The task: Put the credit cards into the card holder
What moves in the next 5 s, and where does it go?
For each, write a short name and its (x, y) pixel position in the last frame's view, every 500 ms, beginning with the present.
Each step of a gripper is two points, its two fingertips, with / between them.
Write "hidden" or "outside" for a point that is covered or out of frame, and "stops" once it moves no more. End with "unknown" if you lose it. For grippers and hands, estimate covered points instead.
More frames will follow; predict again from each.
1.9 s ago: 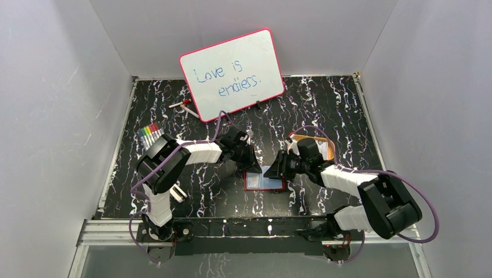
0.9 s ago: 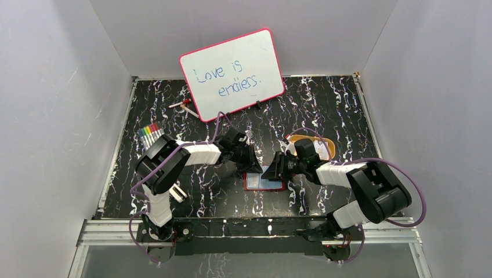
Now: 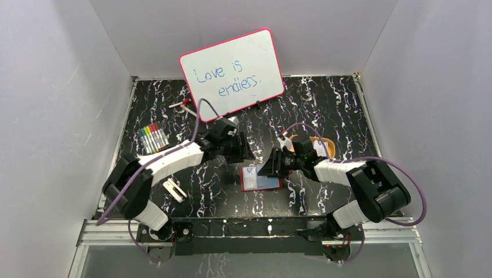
robot's left gripper: (243, 160)/(253, 158) (216, 161)/(226, 157) (214, 158)/(224, 155) (234, 155)/(247, 153) (250, 166)/(260, 165) (244, 169)/(253, 167) stops
robot's right gripper: (257, 173)/(262, 175) (243, 174)/(248, 175) (246, 155)/(251, 155) (303, 125)/(316, 128) (311, 141)/(323, 144) (312, 146)/(325, 149) (313, 148)/(321, 149) (310, 146)/(312, 147) (312, 148)/(312, 148) (309, 145)/(324, 146) (310, 150)/(324, 151)

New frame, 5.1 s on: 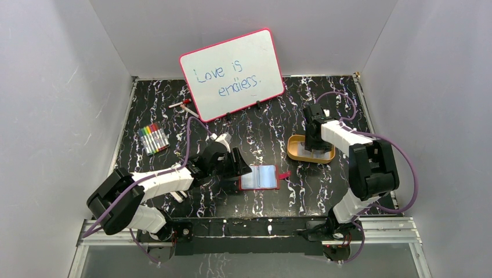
robot's left gripper: (241, 172)/(251, 170) (241, 172)/(251, 170) (241, 172)/(251, 170) (241, 172)/(251, 170) (241, 172)/(251, 170) (241, 172)/(250, 170) (241, 172)/(250, 170) (241, 172)/(250, 170) (259, 145)/(275, 142) (282, 142)/(295, 139) (265, 132)/(279, 130)
robot's right gripper: (312, 150)/(323, 151) (307, 151)/(316, 151) (308, 150)/(312, 150) (313, 150)/(313, 150) (302, 147)/(321, 147) (310, 151)/(321, 151) (315, 150)/(317, 150) (313, 146)/(327, 148) (315, 140)/(328, 146) (332, 144)/(344, 154) (335, 145)/(341, 151)

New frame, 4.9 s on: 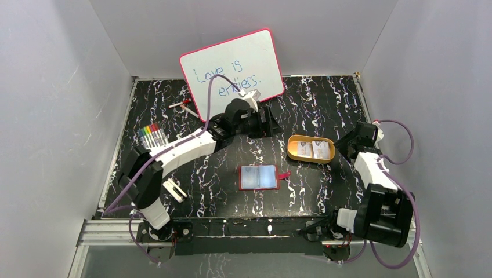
orange oval tray: (311, 149) (310, 149) (309, 149) (297, 139) (279, 134) (270, 136) stops
silver credit card: (306, 149) (305, 149) (304, 149) (293, 138) (276, 133) (267, 135) stops
silver credit card: (321, 150) (320, 150) (319, 150) (307, 143) (289, 138) (280, 137) stops
robot's left gripper: (268, 132)/(283, 130) (253, 134)/(268, 132) (241, 132)/(259, 128) (226, 132)/(244, 124) (245, 136)/(258, 130) (257, 130)/(269, 125) (263, 135)/(273, 132) (268, 139)/(277, 137) (274, 140)/(276, 140) (273, 139)/(275, 139) (264, 136)/(279, 135)
robot's right gripper: (336, 145)/(343, 152) (331, 143)/(336, 149) (331, 146)/(336, 150) (319, 149)/(319, 149) (297, 143)/(297, 143) (288, 141)/(292, 142) (288, 139)/(292, 141) (288, 139)/(291, 141) (289, 139)/(292, 140) (290, 139)/(293, 140) (289, 134)/(296, 137)

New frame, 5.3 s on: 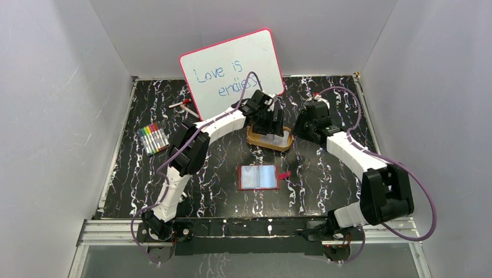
robot's left gripper: (266, 134)/(282, 136) (265, 136)/(277, 138) (267, 136)/(279, 139) (268, 136)/(277, 138) (268, 135)/(276, 137) (265, 133)/(275, 135) (267, 133)/(281, 136) (268, 136)/(279, 139) (266, 134)/(276, 137) (259, 135)/(268, 137) (268, 131)/(283, 132)
robot's right gripper: (292, 131)/(301, 134) (301, 132)/(310, 135) (302, 132)/(311, 135) stops

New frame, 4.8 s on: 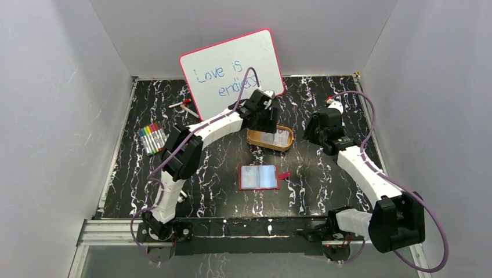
robot's left gripper: (262, 130)/(276, 132) (268, 136)/(283, 136) (271, 140)/(280, 140) (272, 141)/(280, 140) (274, 137)/(276, 137) (266, 137)/(267, 137) (256, 125)/(269, 124) (233, 133)/(247, 130) (235, 134)/(249, 132) (231, 136)/(245, 133) (229, 138)/(242, 135)
robot's right gripper: (305, 132)/(314, 135) (305, 131)/(314, 134) (305, 132)/(314, 135) (306, 132)/(315, 135) (306, 132)/(315, 135) (306, 132)/(315, 135) (291, 131)/(299, 133) (291, 135)/(300, 139) (292, 136)/(294, 137) (294, 132)/(294, 132) (296, 127)/(298, 127)

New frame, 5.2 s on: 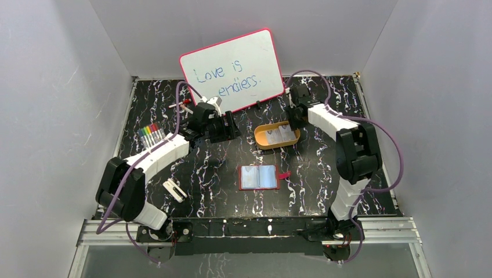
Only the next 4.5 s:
robot's left gripper: (228, 137)/(241, 134) (219, 135)/(235, 132) (215, 138)/(232, 136) stops
robot's right gripper: (296, 128)/(305, 125) (273, 126)/(289, 121) (277, 135)/(292, 131) (281, 135)/(288, 133) (277, 136)/(284, 134) (278, 135)/(281, 134) (281, 134)/(282, 133) (277, 135)/(287, 132) (277, 136)/(291, 133) (275, 138)/(287, 135)

